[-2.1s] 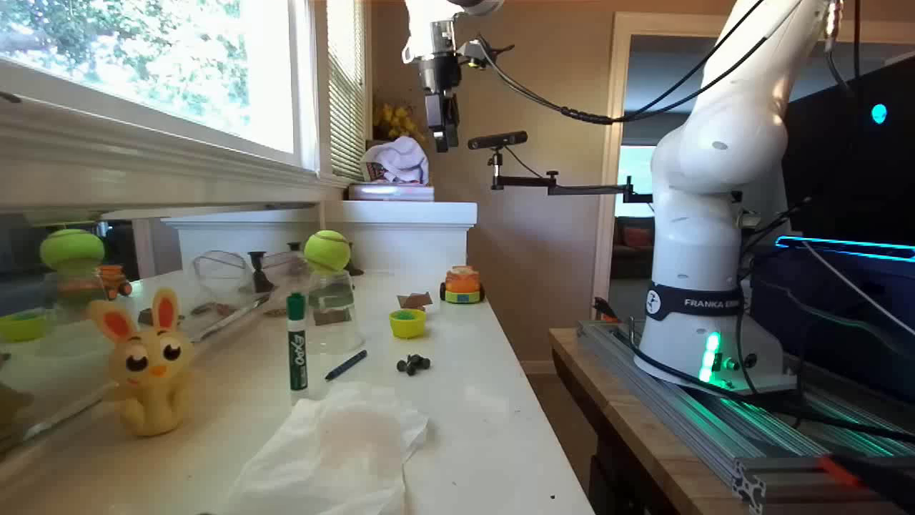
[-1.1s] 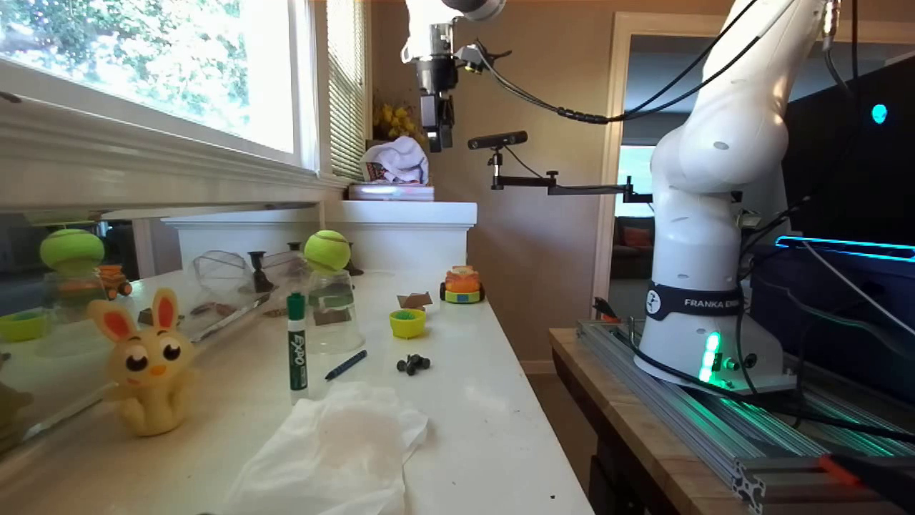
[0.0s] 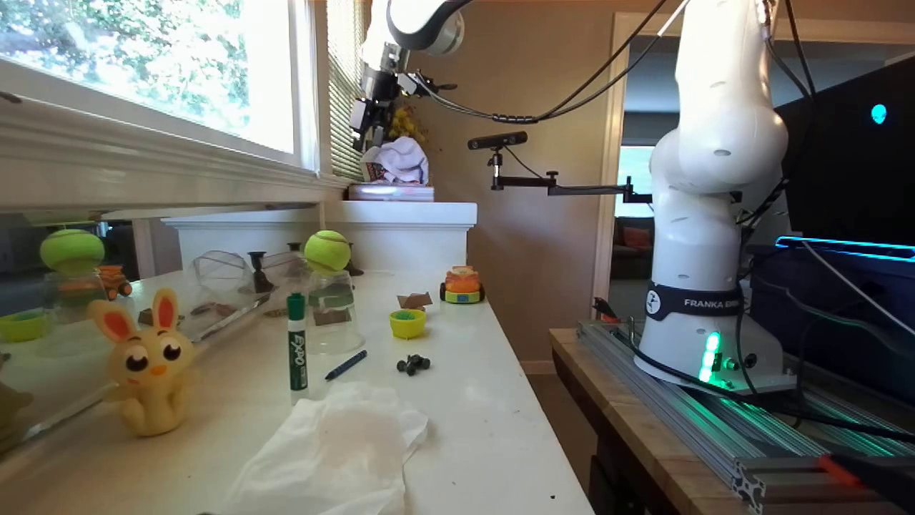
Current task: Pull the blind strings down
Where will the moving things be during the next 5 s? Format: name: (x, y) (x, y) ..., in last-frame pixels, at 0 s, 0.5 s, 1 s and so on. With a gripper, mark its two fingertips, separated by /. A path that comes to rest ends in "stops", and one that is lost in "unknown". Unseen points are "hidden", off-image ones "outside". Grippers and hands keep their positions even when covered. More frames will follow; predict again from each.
gripper: (376, 145)/(357, 150) (371, 142)/(351, 145) (367, 142)/(346, 145) (343, 145)/(319, 143) (332, 142)/(308, 140) (327, 140)/(303, 137) (322, 142)/(297, 139) (318, 144)/(298, 142) (309, 144)/(303, 143) (307, 143)/(307, 143) (311, 156)/(311, 156)

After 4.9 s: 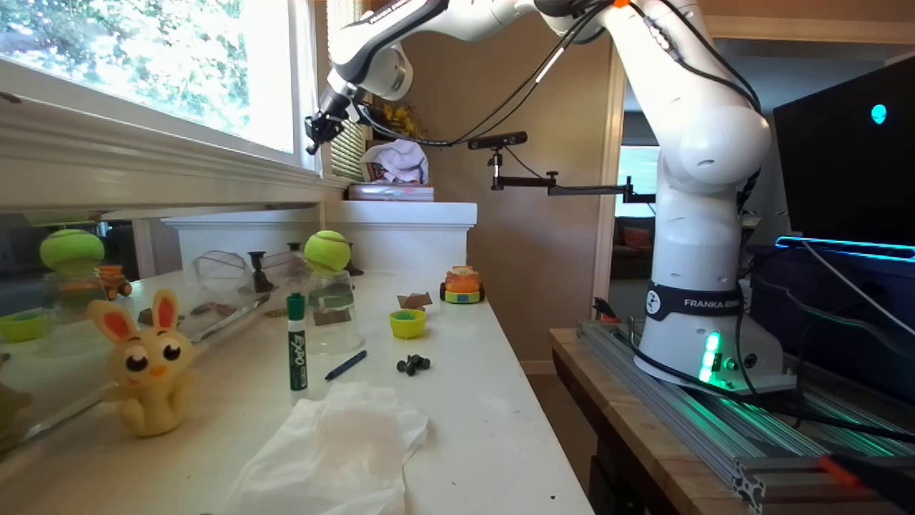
gripper: (310, 153)/(310, 153) (317, 169)/(317, 169) (323, 165)/(315, 166) (331, 132)/(312, 134) (335, 109)/(313, 109) (330, 101)/(307, 100) (320, 102)/(307, 101) (307, 108)/(306, 107) (308, 108)/(307, 108) (307, 111)/(307, 111) (311, 118)/(311, 118)

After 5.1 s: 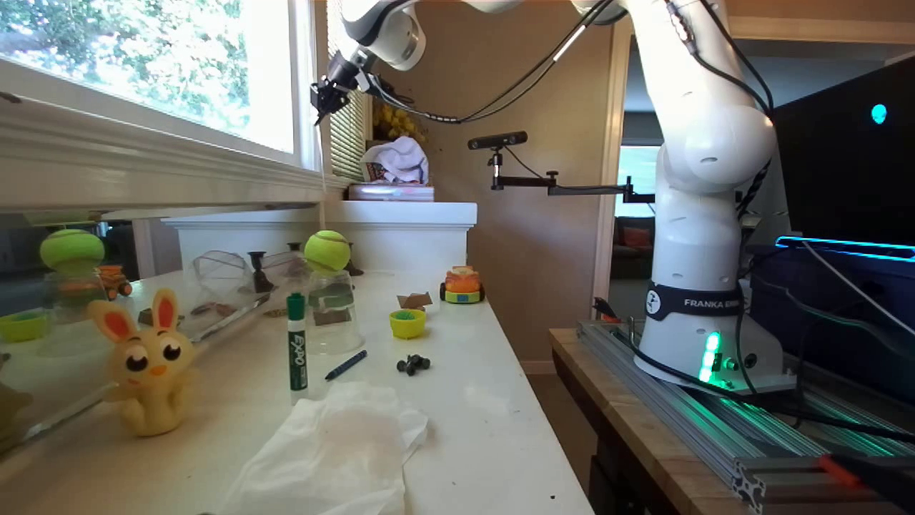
gripper: (313, 123)/(312, 123) (316, 135)/(315, 135) (322, 152)/(321, 152) (325, 156)/(324, 156) (349, 199)/(339, 200) (357, 200)/(338, 201) (348, 164)/(328, 162) (338, 129)/(316, 126) (327, 124)/(304, 120) (319, 129)/(300, 126) (311, 132)/(305, 131)

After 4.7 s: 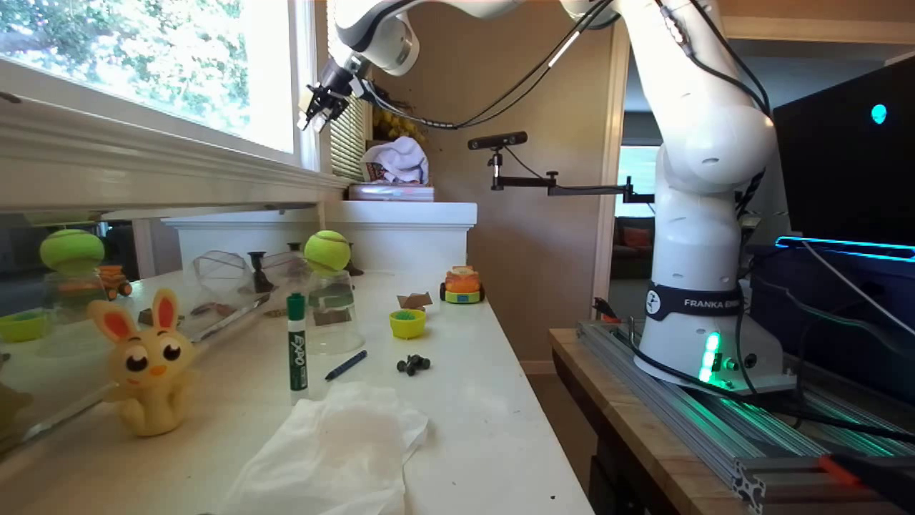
gripper: (316, 130)/(301, 128) (309, 132)/(307, 132) (309, 133)/(308, 133) (309, 137)/(308, 137) (312, 148)/(311, 148) (315, 156)/(315, 156) (318, 154)/(318, 154) (321, 136)/(320, 136) (319, 104)/(319, 104) (329, 152)/(328, 152) (328, 153)/(328, 153)

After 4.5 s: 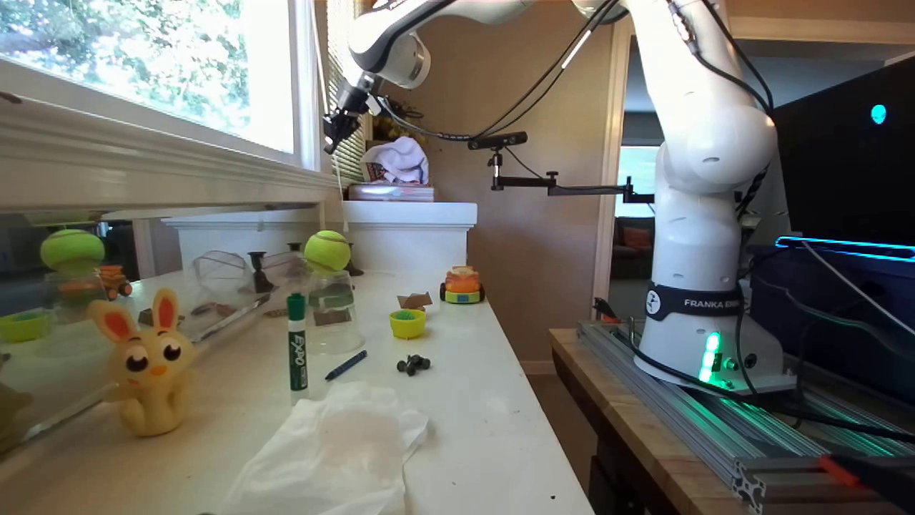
gripper: (329, 152)/(328, 152) (328, 154)/(328, 154) (330, 160)/(329, 160) (333, 175)/(333, 175) (336, 179)/(336, 179) (336, 177)/(335, 177) (330, 161)/(330, 161) (333, 139)/(320, 139) (339, 137)/(316, 137) (341, 140)/(318, 140) (354, 128)/(333, 127)

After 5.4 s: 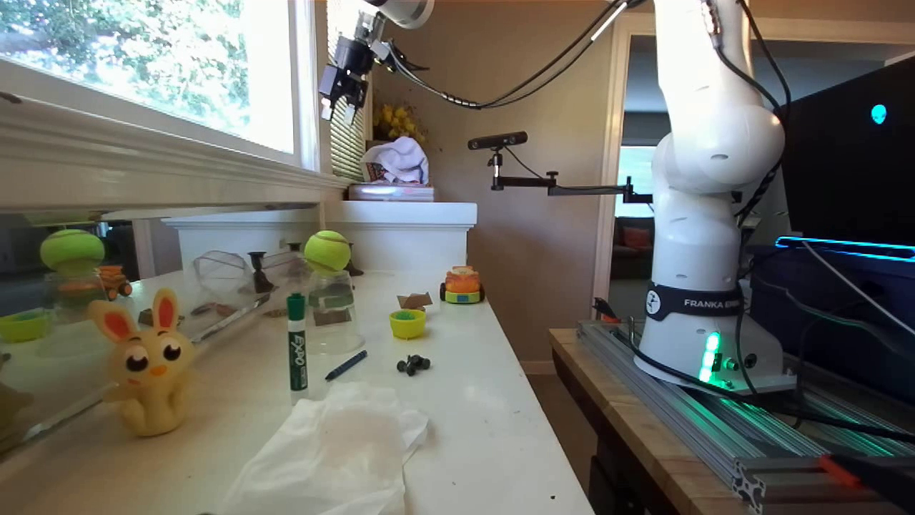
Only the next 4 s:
gripper: (347, 124)/(328, 120) (349, 119)/(330, 116) (343, 124)/(324, 117) (332, 128)/(310, 118) (342, 139)/(319, 128) (374, 132)/(351, 121) (390, 129)/(372, 122) (393, 125)/(380, 117) (394, 124)/(381, 117)

